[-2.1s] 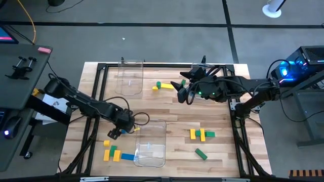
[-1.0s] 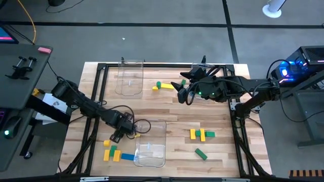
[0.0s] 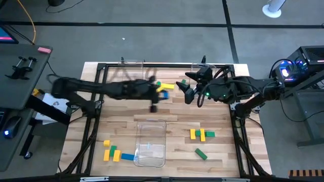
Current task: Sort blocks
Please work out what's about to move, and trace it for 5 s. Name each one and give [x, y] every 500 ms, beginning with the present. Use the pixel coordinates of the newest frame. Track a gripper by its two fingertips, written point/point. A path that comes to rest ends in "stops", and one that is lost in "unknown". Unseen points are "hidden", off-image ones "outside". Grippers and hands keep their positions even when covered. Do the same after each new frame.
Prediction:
small blue block: [165, 95] [195, 90] [194, 90] stops
long blue block: [128, 157] [128, 157] [128, 157] [128, 157] [128, 157] [128, 157] [128, 157] [127, 153] [132, 121] hidden hidden
green block: [113, 151] [113, 151] [113, 151] [113, 151] hidden hidden hidden hidden [104, 150] stops
narrow yellow block: [106, 155] [106, 155] [106, 155] [106, 155] [106, 155] [106, 155] [106, 155] [105, 155] [100, 154] stops
wide yellow block: [117, 156] [117, 156] [117, 156] [117, 156] [117, 156] hidden hidden hidden [109, 154] stops
robot's left gripper: [168, 94]/[169, 97] [195, 90]/[196, 94] [192, 83]/[193, 91] [148, 115]/[147, 123] [127, 150]/[124, 158] [128, 152]/[126, 160] [126, 154]/[124, 161] [125, 154]/[125, 156] [125, 120]/[125, 122] [164, 95]/[165, 97] [193, 79]/[194, 83]

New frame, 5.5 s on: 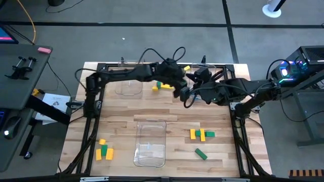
green block: [210, 134] [210, 134] hidden hidden hidden hidden hidden hidden hidden hidden [150, 133]
robot's left gripper: [185, 83]/[188, 90] [160, 105]/[160, 112] [152, 99]/[151, 106] [151, 99]/[149, 105] [137, 87]/[131, 95] [137, 89]/[133, 96] [137, 96]/[132, 102] [139, 98]/[134, 105] [142, 87]/[139, 95] [139, 78]/[137, 86] [140, 79]/[137, 86]
robot's right gripper: [176, 81]/[186, 75] [190, 132]/[196, 124] [211, 140]/[213, 129] [209, 138]/[211, 128] [212, 132]/[212, 132] [210, 135]/[211, 132] [210, 134]/[210, 125] [209, 133]/[208, 126] [198, 129]/[199, 125] [155, 132]/[155, 127] [159, 136]/[159, 124]

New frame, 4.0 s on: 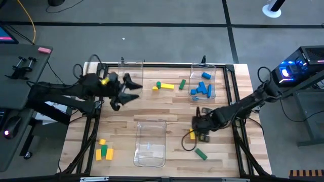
small green cube: [198, 133] [198, 133] [198, 133] hidden hidden hidden hidden [158, 131] stops
robot's left gripper: [142, 87]/[139, 95] [139, 78]/[137, 86] [140, 79]/[137, 86] [140, 78]/[137, 86] [140, 79]/[137, 86] [141, 79]/[138, 86] [141, 78]/[139, 86] [141, 79]/[139, 86] [141, 79]/[139, 86] [142, 81]/[141, 88] [142, 81]/[141, 88]
robot's right gripper: [198, 129]/[199, 125] [155, 132]/[155, 127] [159, 136]/[159, 124] [200, 137]/[201, 125] [197, 140]/[197, 130] [197, 139]/[197, 131] [194, 130]/[194, 125] [157, 135]/[157, 128] [169, 137]/[170, 127] [202, 168]/[207, 160] [198, 160]/[203, 153]

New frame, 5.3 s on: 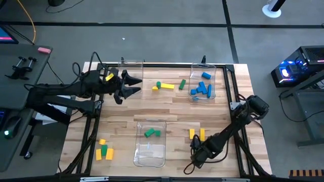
long green block: hidden hidden [158, 134] [149, 145] stops
wide yellow block: [109, 154] [109, 154] [109, 154] [109, 154] [110, 154] [111, 154] [112, 154] [113, 154] [113, 154] hidden [117, 153]
robot's left gripper: [142, 81]/[140, 87] [137, 88]/[130, 95] [132, 128]/[128, 132] [114, 140]/[116, 145] [100, 151]/[108, 154] [104, 150]/[106, 150] [119, 145]/[119, 145] [101, 149]/[101, 149] [101, 153]/[101, 153] [114, 138]/[114, 138] [117, 125]/[117, 125]
robot's right gripper: [200, 158]/[203, 153] [181, 142]/[182, 138] [158, 134]/[158, 128] [163, 125]/[163, 117] [166, 125]/[166, 118] [165, 126]/[165, 119] [165, 126]/[165, 120] [162, 126]/[162, 119] stops

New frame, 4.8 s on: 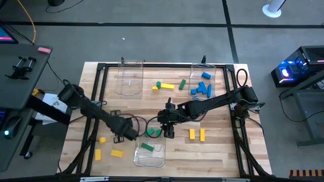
green block: hidden hidden hidden hidden hidden [143, 120] [149, 136] [151, 141] stops
robot's left gripper: [116, 126]/[116, 126] [115, 123]/[115, 123] [114, 121]/[120, 122] [116, 121]/[124, 122] [119, 116]/[121, 116] [144, 128]/[144, 130] [148, 126]/[146, 133] [131, 96]/[131, 103] [133, 96]/[134, 101] [135, 97]/[136, 103] [135, 97]/[136, 103]
robot's right gripper: [161, 127]/[161, 120] [161, 127]/[161, 120] [160, 124]/[161, 118] [160, 124]/[161, 118] [164, 118]/[166, 111] [168, 107]/[172, 101] [169, 108]/[172, 102] [163, 79]/[168, 77] [158, 83]/[163, 83] [155, 83]/[160, 83] [153, 83]/[158, 82]

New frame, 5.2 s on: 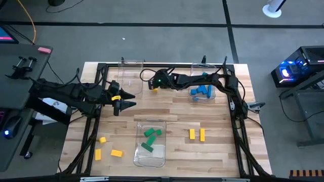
green cylinder block: hidden hidden [155, 83] [155, 83] [153, 83] [156, 84] [158, 85] hidden hidden hidden [153, 136]
robot's right gripper: [153, 82]/[158, 81] [149, 71]/[152, 70] [152, 80]/[152, 80] [154, 80]/[154, 80] [158, 82]/[158, 82] [158, 83]/[158, 83] [153, 84]/[157, 82] [153, 85]/[158, 83] [158, 89]/[162, 87] [159, 85]/[162, 82] [159, 138]/[159, 133]

